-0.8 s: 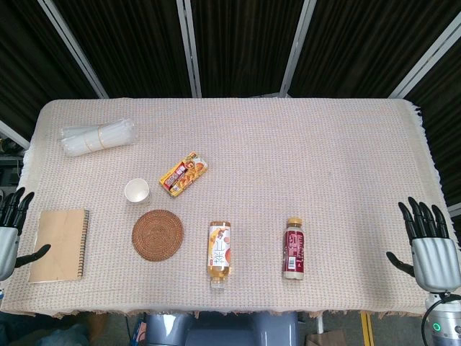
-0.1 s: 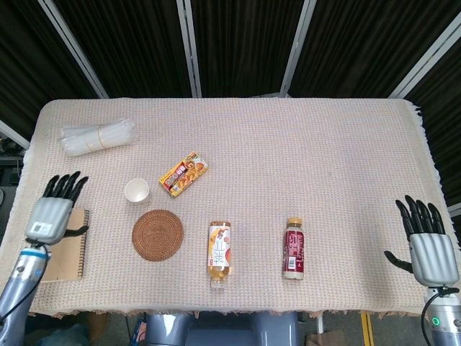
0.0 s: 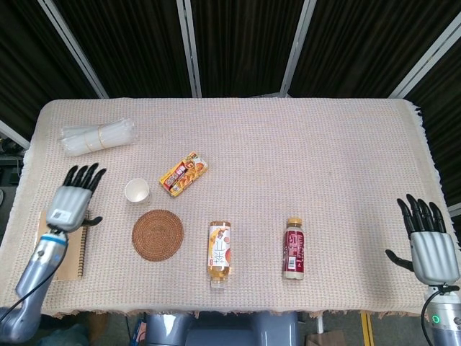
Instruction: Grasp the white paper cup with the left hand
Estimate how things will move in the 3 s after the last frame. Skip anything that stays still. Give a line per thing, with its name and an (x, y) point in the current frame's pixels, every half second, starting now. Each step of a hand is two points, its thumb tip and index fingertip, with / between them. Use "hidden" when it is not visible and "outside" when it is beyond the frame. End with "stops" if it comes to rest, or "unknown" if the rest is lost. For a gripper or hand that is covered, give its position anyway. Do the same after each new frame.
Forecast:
white paper cup: (138, 192) (138, 192) (145, 195) (158, 221) (157, 228) stops
left robot hand: (102, 218)/(106, 169) (133, 208)/(143, 167) (143, 205)/(148, 177) (155, 232)/(163, 208) (152, 241)/(164, 214) (126, 236)/(134, 194) (107, 231)/(112, 180)
right robot hand: (386, 251)/(398, 199) (399, 248)/(416, 196) (401, 246)/(419, 195) (401, 247)/(420, 195) (403, 247)/(422, 195) (400, 249)/(418, 196) (397, 250)/(414, 197)

